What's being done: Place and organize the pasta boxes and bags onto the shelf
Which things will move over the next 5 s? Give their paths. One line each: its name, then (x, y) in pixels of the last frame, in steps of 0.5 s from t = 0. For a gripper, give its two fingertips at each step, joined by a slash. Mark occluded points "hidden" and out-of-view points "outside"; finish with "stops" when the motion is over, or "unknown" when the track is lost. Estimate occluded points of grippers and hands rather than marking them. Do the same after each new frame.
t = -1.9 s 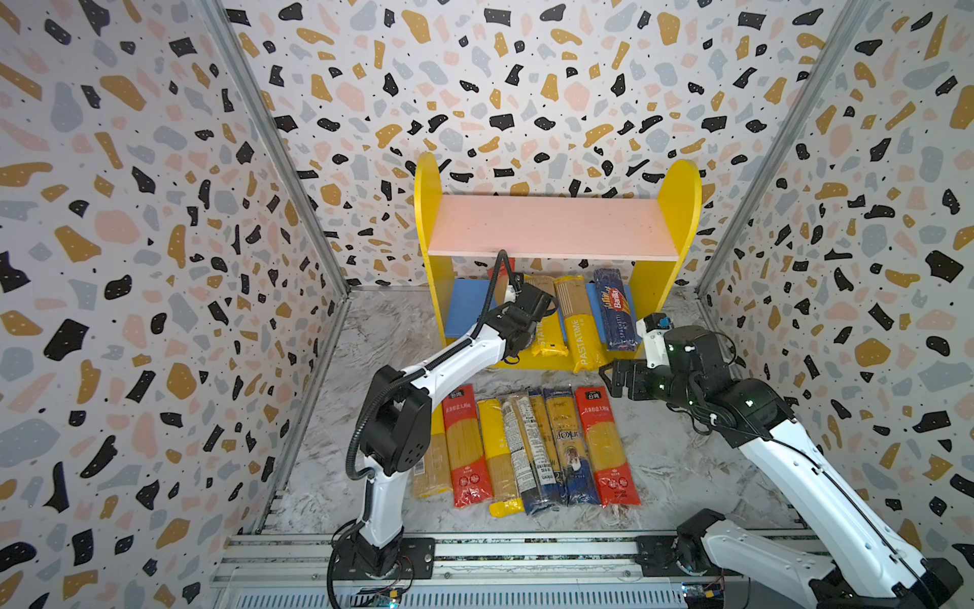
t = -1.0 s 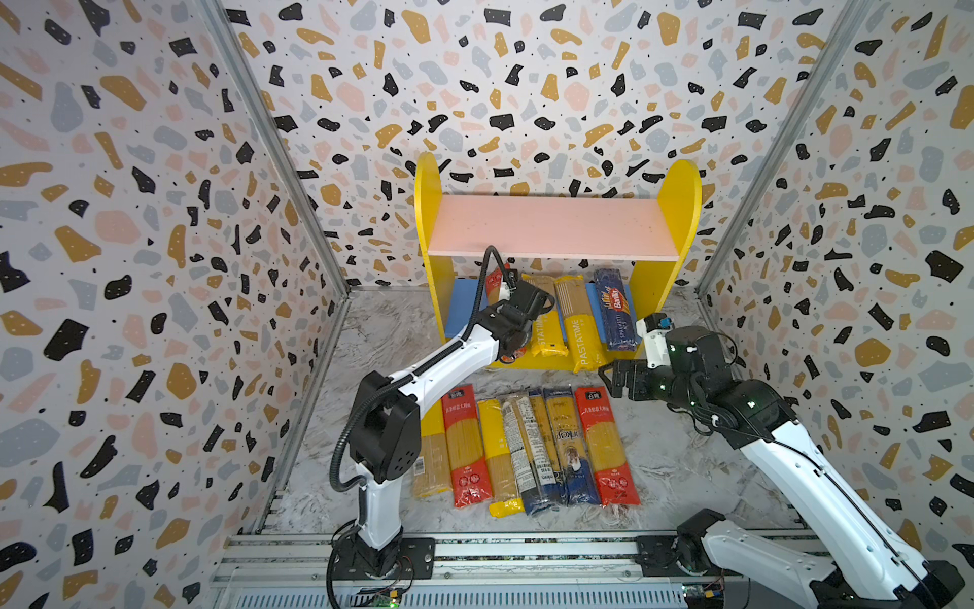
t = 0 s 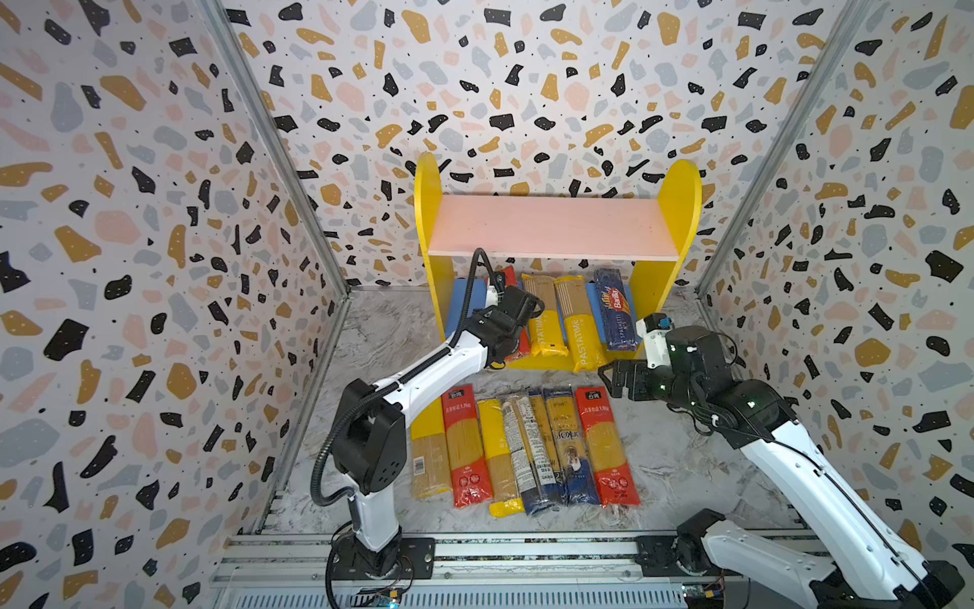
clear and navy spaghetti bag with white label: (528, 454) (528, 454) (528, 454) (528, 454) (528, 454) (529, 453) (516, 453) (497, 447) (482, 422) (475, 384) (479, 343)
robot's left gripper: (482, 316)/(500, 316) (460, 337)/(483, 336) (485, 407)/(513, 409) (513, 450)/(549, 453) (517, 463)/(558, 466) (532, 463)/(547, 463) (512, 466)/(525, 467) (491, 461)/(503, 461) (472, 444)/(485, 445) (460, 396)/(473, 395) (475, 359)/(487, 360)
robot's right gripper: (599, 370)/(636, 371) (597, 371)/(634, 371) (579, 399)/(617, 395) (597, 409)/(635, 408) (609, 415)/(647, 413) (611, 418)/(649, 415) (601, 420)/(639, 416) (590, 414)/(628, 409) (585, 406)/(623, 401) (583, 399)/(621, 393) (587, 387)/(626, 383)

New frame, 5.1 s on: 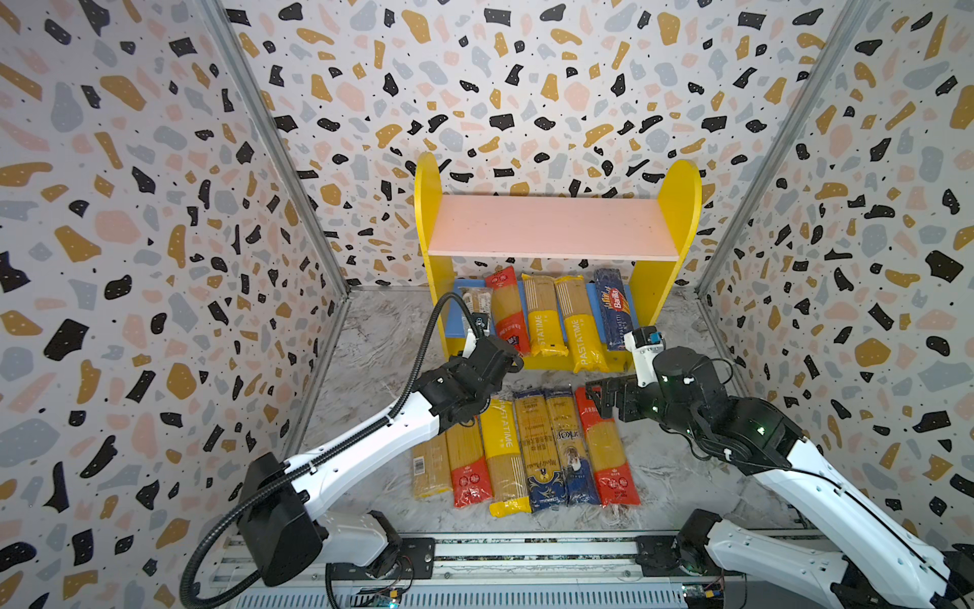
clear and navy spaghetti bag with white label: (479, 335) (478, 318) stops
robot's left gripper: (473, 355)/(484, 355) (475, 331)/(486, 331) (471, 321)/(481, 321) (468, 319)/(489, 319) (458, 308)/(489, 307) (452, 349)/(485, 348) (435, 405)/(468, 402) (454, 434)/(485, 434) (459, 428)/(492, 430) (458, 422)/(497, 426) (450, 410)/(492, 414)
robot's right gripper: (587, 385)/(626, 380) (591, 369)/(631, 367) (593, 363)/(632, 363) (588, 357)/(627, 356) (589, 357)/(628, 356) (583, 385)/(623, 383) (598, 439)/(638, 441) (601, 455)/(640, 460) (594, 461)/(632, 466) stops

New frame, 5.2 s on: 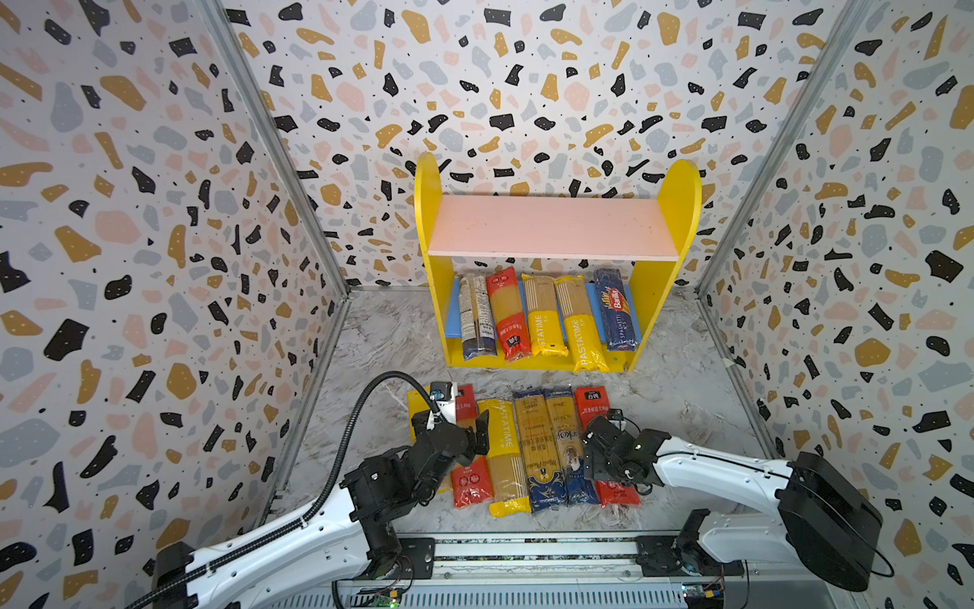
red spaghetti bag: (606, 445) (601, 441) (602, 445) (608, 449) (613, 453) (619, 444) (621, 410) (596, 319) (579, 238) (616, 216) (643, 200)
robot's left gripper: (445, 408)/(488, 412) (437, 409)/(480, 412) (434, 406)/(478, 408) (439, 399)/(483, 401) (439, 390)/(484, 392) (439, 382)/(486, 384) (440, 376)/(487, 378) (446, 369)/(493, 372) (449, 365)/(497, 370) stops
robot's right gripper: (590, 467)/(625, 470) (588, 465)/(605, 466) (592, 467)/(606, 468) (605, 471)/(615, 473) (609, 476)/(618, 478) (616, 469)/(625, 469) (622, 443)/(630, 442) (594, 373)/(603, 371) (573, 267)/(585, 265) (616, 239)/(628, 238) (635, 229)/(647, 229)

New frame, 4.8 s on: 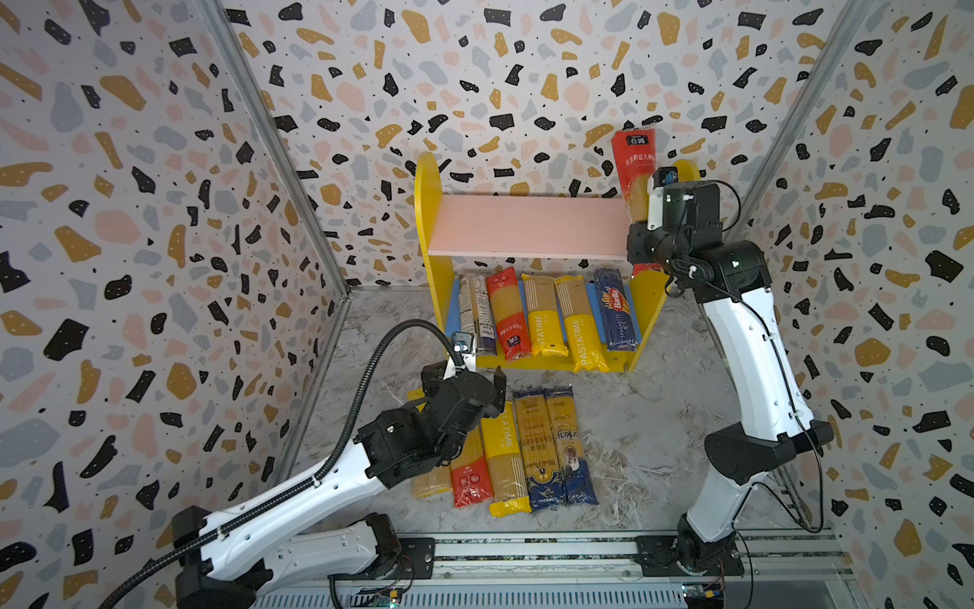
red spaghetti bag: (641, 201) (648, 198) (642, 224) stops
robot's left gripper: (451, 363)/(498, 369) (452, 361)/(500, 367) (451, 361)/(499, 367) (440, 360)/(489, 365) (420, 377)/(468, 378) (434, 405)/(478, 407) (457, 419)/(500, 425) (452, 425)/(496, 431) (447, 425)/(490, 430) stops
robot's right gripper: (633, 231)/(645, 230) (644, 227)/(656, 227) (642, 212)/(674, 214) (610, 216)/(642, 216) (542, 307)/(575, 297) (554, 432)/(585, 420) (582, 458)/(617, 454) (575, 465)/(609, 463) (561, 471)/(594, 467) (563, 467)/(580, 465) (568, 470)/(579, 469)

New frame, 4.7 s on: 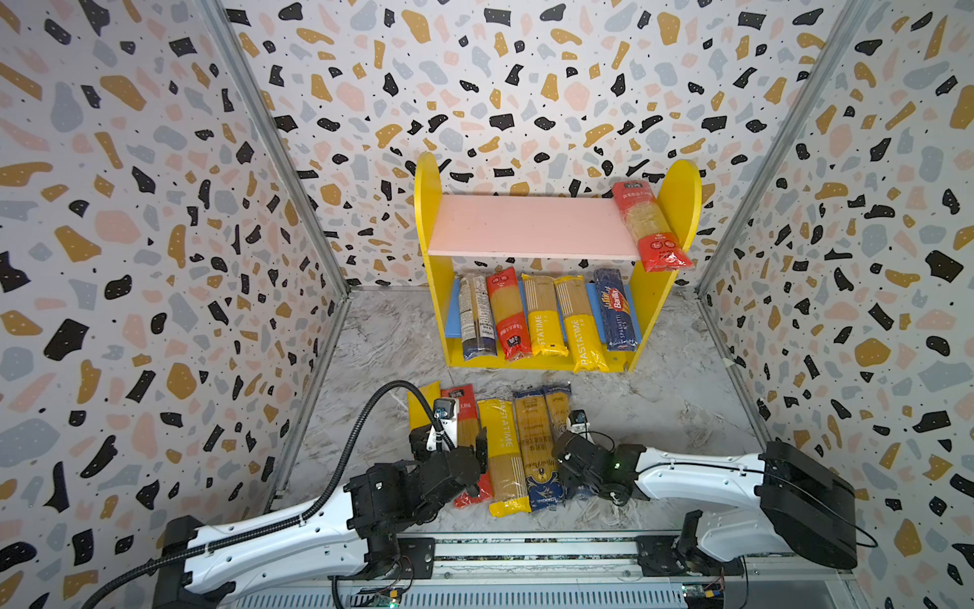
blue and gold spaghetti bag: (568, 442) (580, 458) (595, 456) (596, 428) (588, 374) (549, 268) (574, 181) (597, 186) (610, 192) (609, 202) (608, 221)
robot's left gripper: (441, 424)/(485, 429) (450, 418)/(494, 426) (456, 409)/(501, 418) (442, 394)/(489, 400) (437, 386)/(486, 393) (439, 374)/(490, 383) (441, 372)/(491, 381) (440, 372)/(491, 382) (445, 371)/(495, 382) (446, 370)/(497, 380) (438, 369)/(489, 378)
robot's right gripper: (564, 465)/(575, 464) (577, 479)/(588, 478) (595, 481)/(605, 481) (597, 458)/(608, 456) (591, 412)/(601, 406) (556, 313)/(571, 306) (572, 223)/(588, 218) (603, 216)/(617, 214) (604, 216)/(618, 215) (602, 220)/(623, 219) (602, 222)/(624, 222)

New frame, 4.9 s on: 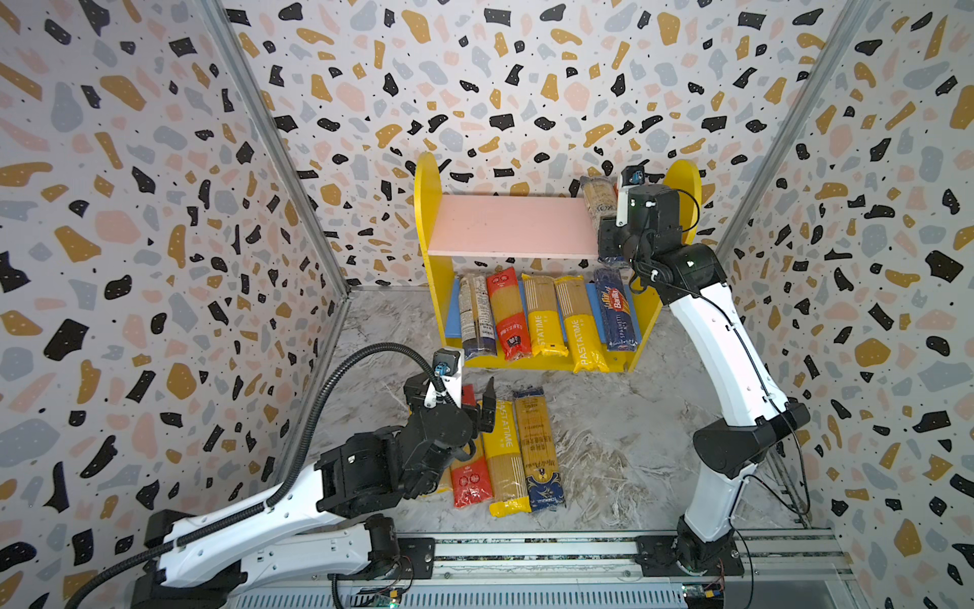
blue and gold spaghetti bag: (539, 448) (539, 448) (539, 448) (539, 448) (539, 448) (539, 448) (539, 448) (537, 445) (535, 442) (540, 450) (550, 463)
robot's left gripper: (441, 369)/(492, 379) (433, 371)/(484, 379) (426, 380)/(476, 385) (418, 396)/(466, 399) (437, 426)/(480, 431) (441, 434)/(483, 437) (438, 432)/(480, 434) (437, 431)/(479, 434) (436, 431)/(478, 433) (435, 426)/(478, 429) (438, 422)/(482, 425)
robot's right gripper: (602, 223)/(623, 222) (611, 215)/(645, 215) (578, 297)/(612, 291) (558, 425)/(590, 412) (548, 482)/(579, 469) (536, 494)/(568, 482) (527, 485)/(559, 474) (525, 478)/(556, 469) (530, 464)/(541, 462) (538, 475)/(548, 473) (559, 492)/(567, 490)

